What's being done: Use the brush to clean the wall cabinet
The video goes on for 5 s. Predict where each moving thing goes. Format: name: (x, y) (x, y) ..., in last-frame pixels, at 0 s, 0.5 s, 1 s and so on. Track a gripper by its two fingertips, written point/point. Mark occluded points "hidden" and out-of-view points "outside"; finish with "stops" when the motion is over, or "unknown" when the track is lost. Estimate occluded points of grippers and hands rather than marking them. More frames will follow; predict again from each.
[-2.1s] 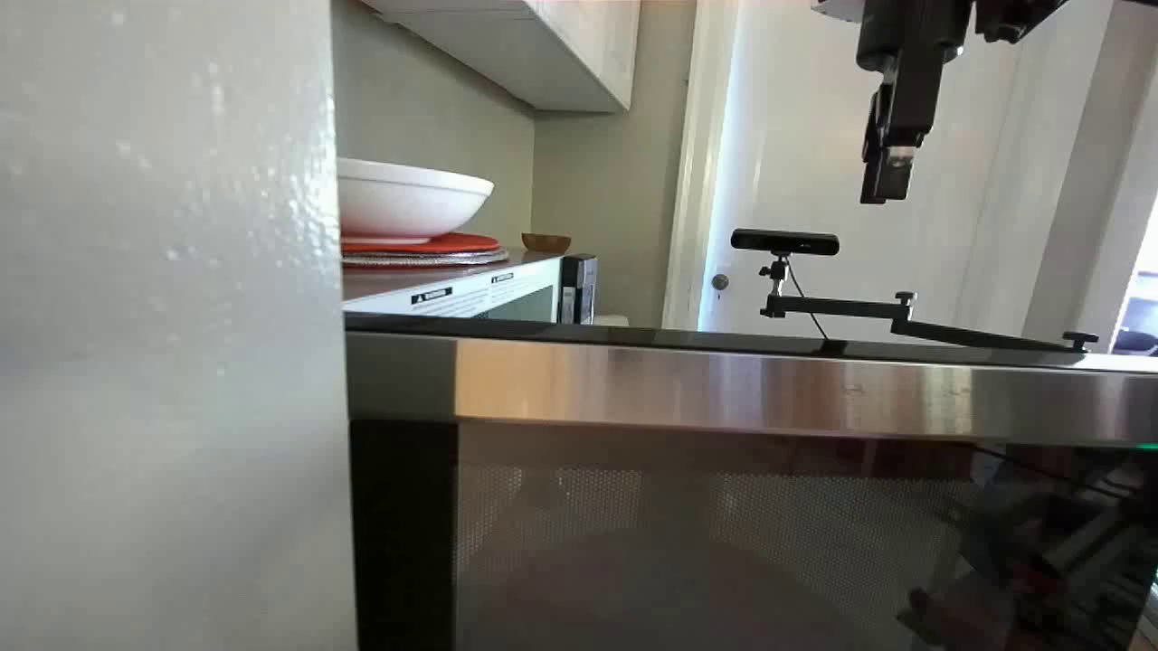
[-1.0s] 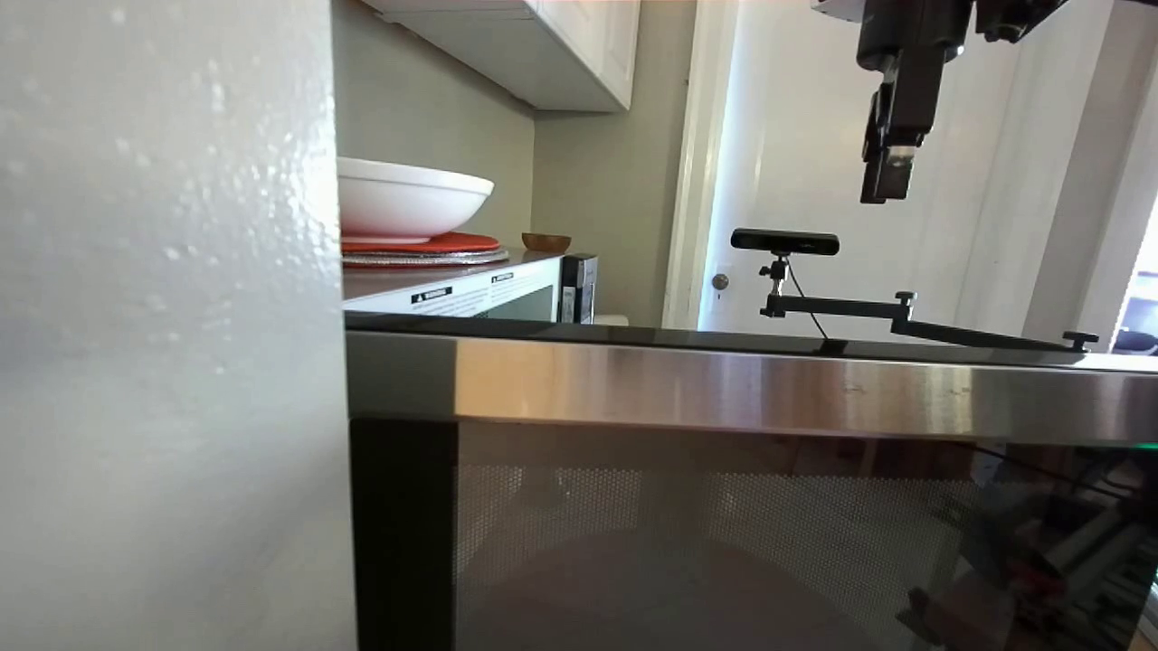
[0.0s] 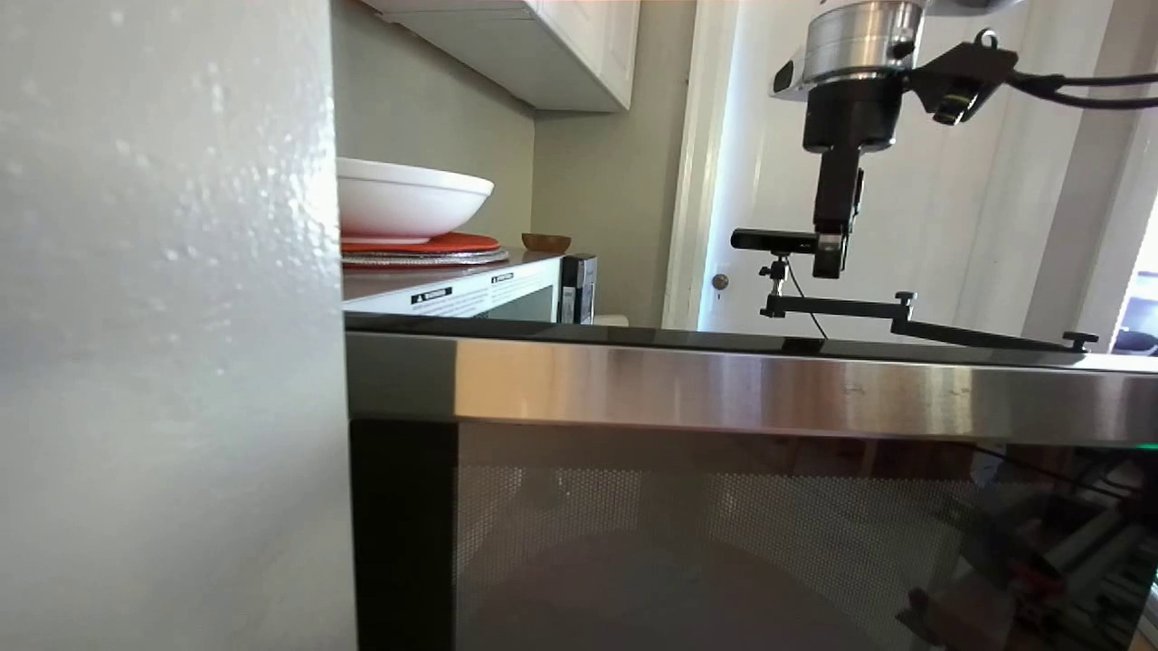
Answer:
gripper: (829, 267)/(824, 276) (809, 319)/(784, 331) (795, 374)/(760, 387) (780, 400)/(742, 413) (774, 404)/(737, 417) (764, 421)/(727, 437) (728, 399)/(689, 408) (736, 430)/(696, 442) (741, 447)/(700, 461) (732, 453)/(688, 464) (735, 462)/(690, 474)

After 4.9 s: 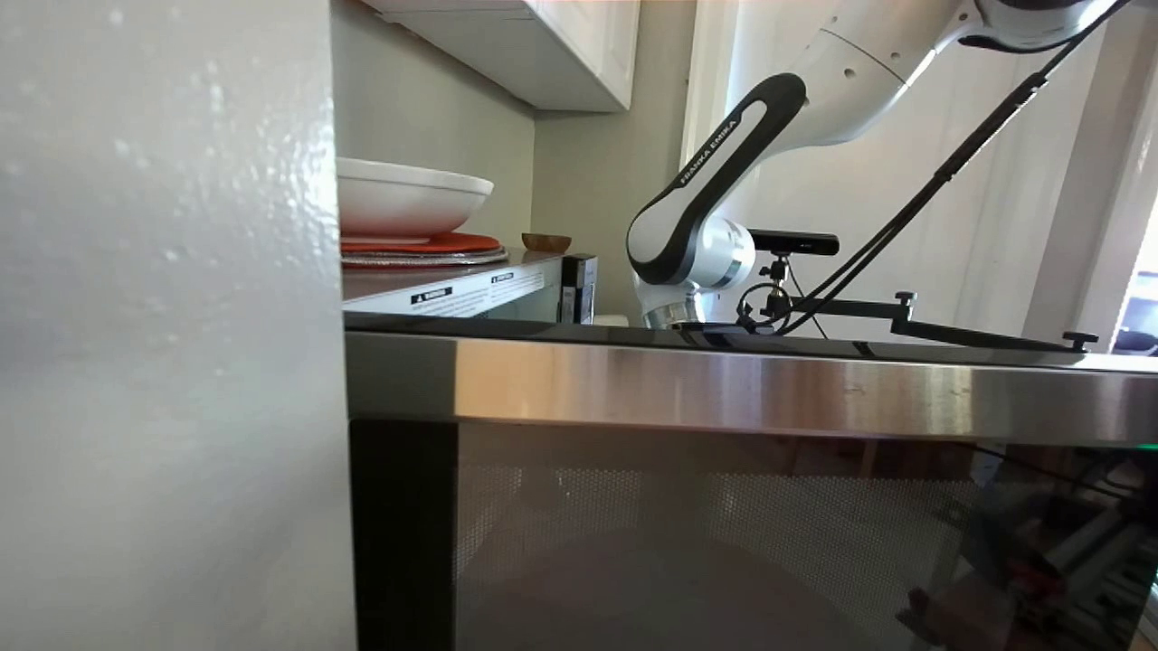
white dish brush: hidden hidden hidden hidden hidden (689, 222) (672, 132) (663, 95) (615, 0) hidden hidden
gripper: (735, 461)/(690, 473) (729, 469)/(694, 478) (725, 473)/(697, 481) (716, 433)/(686, 439) (730, 357)/(700, 355) (715, 255)/(689, 239) (690, 147)/(669, 117) (682, 122)/(662, 88) (640, 16)/outside outside outside

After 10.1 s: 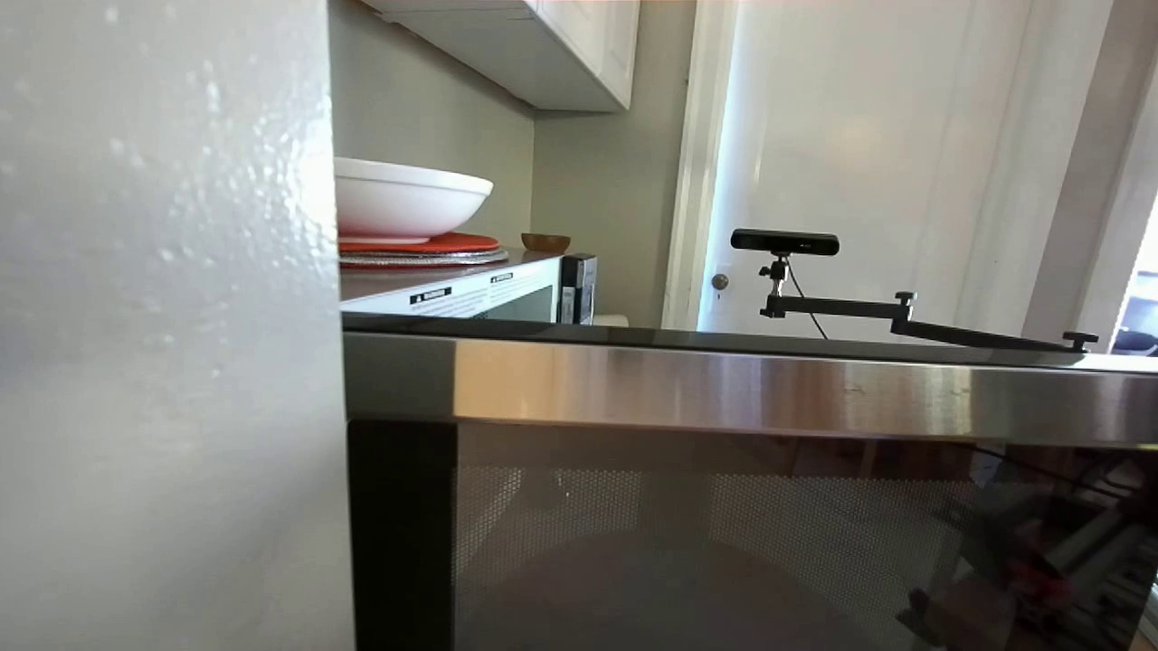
gripper: outside outside outside outside outside outside outside outside outside outside (668, 25)/outside

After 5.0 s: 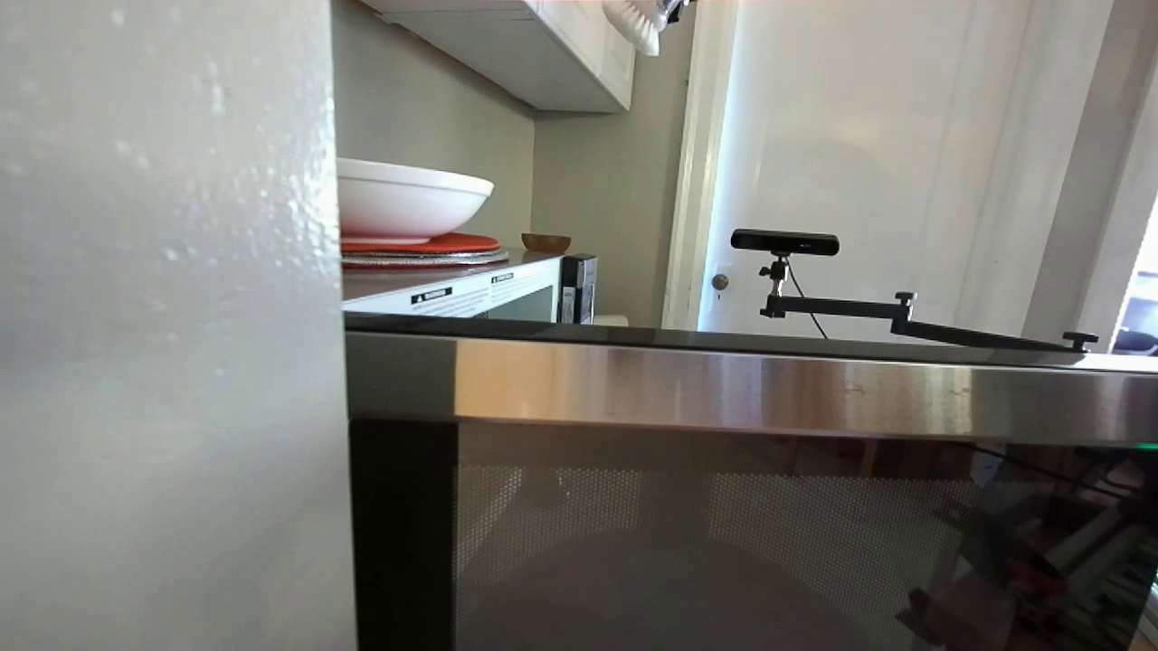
white dish brush: (646, 7) (684, 121) (712, 211) (723, 264) (733, 317) hidden hidden hidden hidden hidden hidden
gripper: (668, 25)/outside (698, 132)/(674, 109) (747, 238)/(724, 224) (761, 280)/(736, 271) (752, 326)/(726, 323) (751, 363)/(724, 362) (750, 385)/(721, 385) (749, 392)/(720, 392) (746, 416)/(716, 418) (739, 441)/(708, 445) (738, 454)/(706, 457)

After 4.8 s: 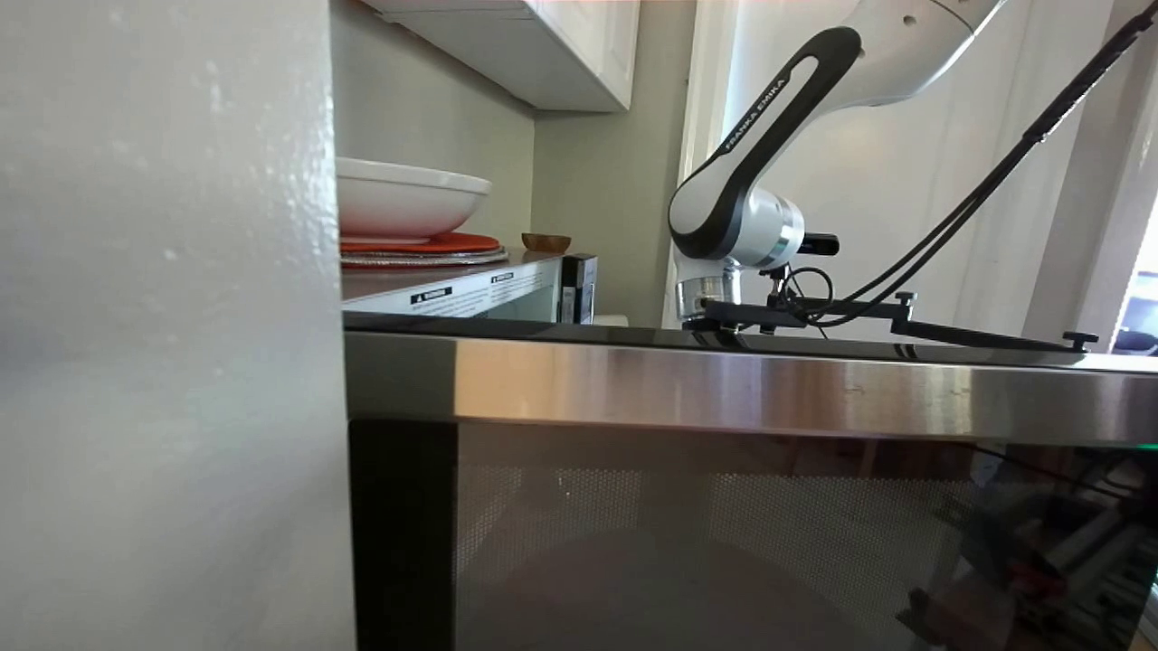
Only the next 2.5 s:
gripper: (737, 448)/(705, 452) (739, 461)/(706, 465) (744, 453)/(698, 459) (754, 386)/(710, 394) (746, 329)/(712, 336) (746, 313)/(715, 317)

